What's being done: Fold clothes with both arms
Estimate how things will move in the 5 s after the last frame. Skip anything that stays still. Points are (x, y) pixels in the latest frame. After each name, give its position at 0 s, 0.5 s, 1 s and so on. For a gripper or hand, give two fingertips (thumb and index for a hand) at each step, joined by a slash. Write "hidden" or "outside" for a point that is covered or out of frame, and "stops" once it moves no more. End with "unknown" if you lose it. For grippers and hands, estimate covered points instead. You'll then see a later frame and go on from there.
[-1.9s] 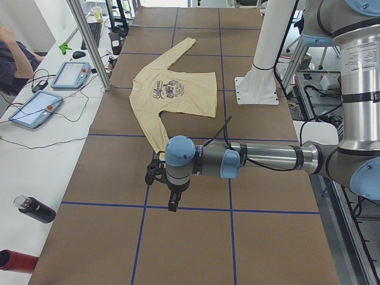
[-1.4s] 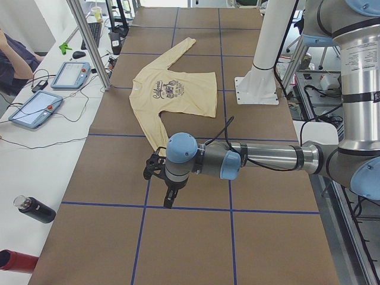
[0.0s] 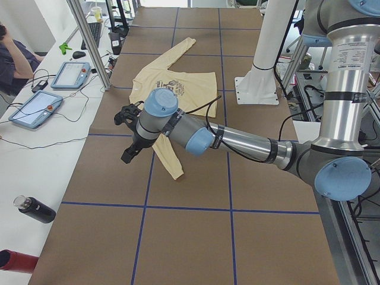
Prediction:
robot's right gripper: outside (181, 4)/outside (181, 21)/(181, 16) (182, 31)/(182, 27) (185, 37)/(185, 34) (189, 38)/(189, 35) stops

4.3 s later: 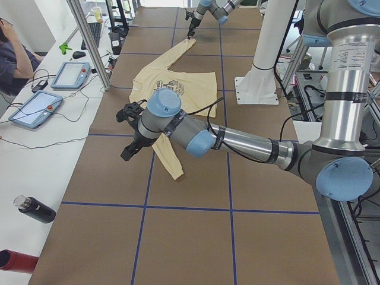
human hand on the right: (1, 28)/(1, 20) (1, 28)/(1, 20) (1, 28)/(1, 20) (1, 29)/(1, 21) (1, 29)/(1, 21) (1, 29)/(2, 22) (1, 29)/(3, 21) (4, 29)/(7, 23) (10, 28)/(14, 26) (16, 28)/(22, 30) (34, 44)/(41, 47)
robot's left gripper: (127, 158)/(144, 144) (127, 158)/(144, 144) (127, 158)/(144, 144) (128, 158)/(145, 144) (128, 158)/(145, 145) (128, 159)/(145, 145) (128, 159)/(145, 145) (128, 159)/(145, 145) (128, 159)/(145, 145) (137, 153)/(154, 141) (155, 159)/(168, 146)
robot's right gripper: (188, 40)/(188, 37) (189, 40)/(188, 38) (188, 39)/(188, 38) (182, 27)/(182, 27) (169, 31)/(169, 31) (160, 50)/(160, 50) (150, 72)/(151, 71) (147, 81)/(148, 80) (143, 81)/(150, 76) (150, 69)/(157, 62) (163, 43)/(166, 36)

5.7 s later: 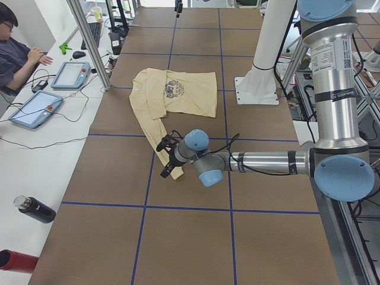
yellow long-sleeve shirt: (169, 103) (169, 103) (169, 103) (169, 103) (169, 103) (169, 103) (169, 101) (169, 100) (170, 97) (171, 94) (172, 93)
robot's left gripper: (162, 173)/(172, 160) (167, 173)/(177, 161) (173, 173)/(181, 162) (175, 174)/(182, 166) (176, 176)/(182, 168) (178, 173)/(179, 171) (180, 162)/(180, 162) (174, 135)/(174, 135) (165, 90)/(165, 90) (158, 65)/(158, 65) (165, 60)/(165, 60)
robot's right gripper: (177, 19)/(175, 13) (184, 11)/(182, 6) stops

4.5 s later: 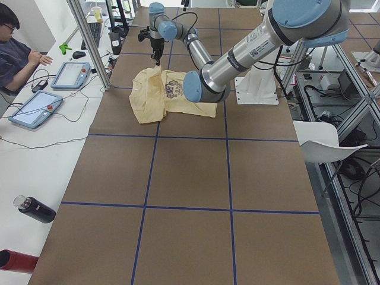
robot's left gripper: (158, 66)/(158, 66) (165, 60)/(165, 60) (169, 60)/(169, 55) (169, 63)/(171, 54) (174, 81)/(177, 72) (185, 98)/(190, 88) (195, 112)/(201, 102) (206, 115)/(210, 107) (211, 115)/(212, 110) (211, 117)/(212, 112) (212, 118)/(213, 113)
robot's right gripper: (184, 12)/(182, 6) (184, 12)/(182, 6) (184, 12)/(182, 6) (182, 14)/(181, 9) (184, 32)/(184, 28) (196, 51)/(197, 46) (208, 59)/(209, 53) stops

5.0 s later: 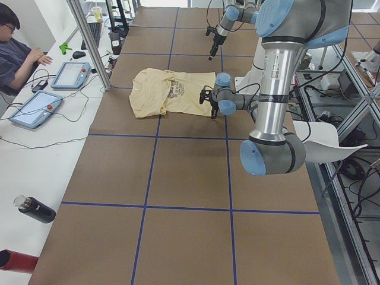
yellow long-sleeve shirt: (172, 93) (172, 93) (172, 93) (172, 93) (172, 93) (172, 93) (172, 92) (173, 91) (176, 91) (183, 92) (190, 93)
robot's left gripper: (212, 118)/(213, 113) (213, 118)/(214, 114) (214, 116)/(214, 114) (214, 114)/(214, 114) (214, 113)/(214, 113) (214, 113)/(214, 113) (214, 113)/(214, 113) (215, 110)/(215, 110) (224, 87)/(224, 87) (237, 73)/(237, 73) (217, 84)/(217, 84)
robot's right gripper: (209, 60)/(210, 54) (210, 61)/(211, 55) (210, 61)/(211, 55) (211, 66)/(212, 60) (214, 72)/(214, 68) (213, 74)/(213, 72) (212, 74)/(213, 73) (212, 72)/(212, 72) (217, 53)/(217, 53) (226, 38)/(226, 38) (207, 48)/(207, 48)

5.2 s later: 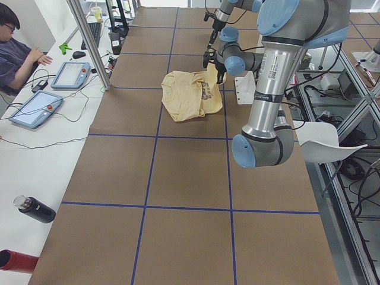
yellow long-sleeve shirt: (192, 94) (190, 94) (188, 95) (186, 95) stops
robot's left gripper: (209, 87)/(209, 87) (191, 94)/(191, 94) (183, 101)/(183, 101) (173, 110)/(173, 110) (168, 111)/(168, 111) (167, 110)/(169, 106) (173, 111)/(179, 101) (192, 117)/(195, 105) (203, 116)/(204, 108) (206, 115)/(207, 108) (206, 115)/(207, 109)
robot's right gripper: (200, 49)/(200, 49) (187, 50)/(187, 50) (179, 58)/(179, 58) (171, 64)/(172, 64) (168, 63)/(168, 63) (167, 63)/(168, 59) (170, 57)/(171, 50) (175, 46)/(175, 41) stops

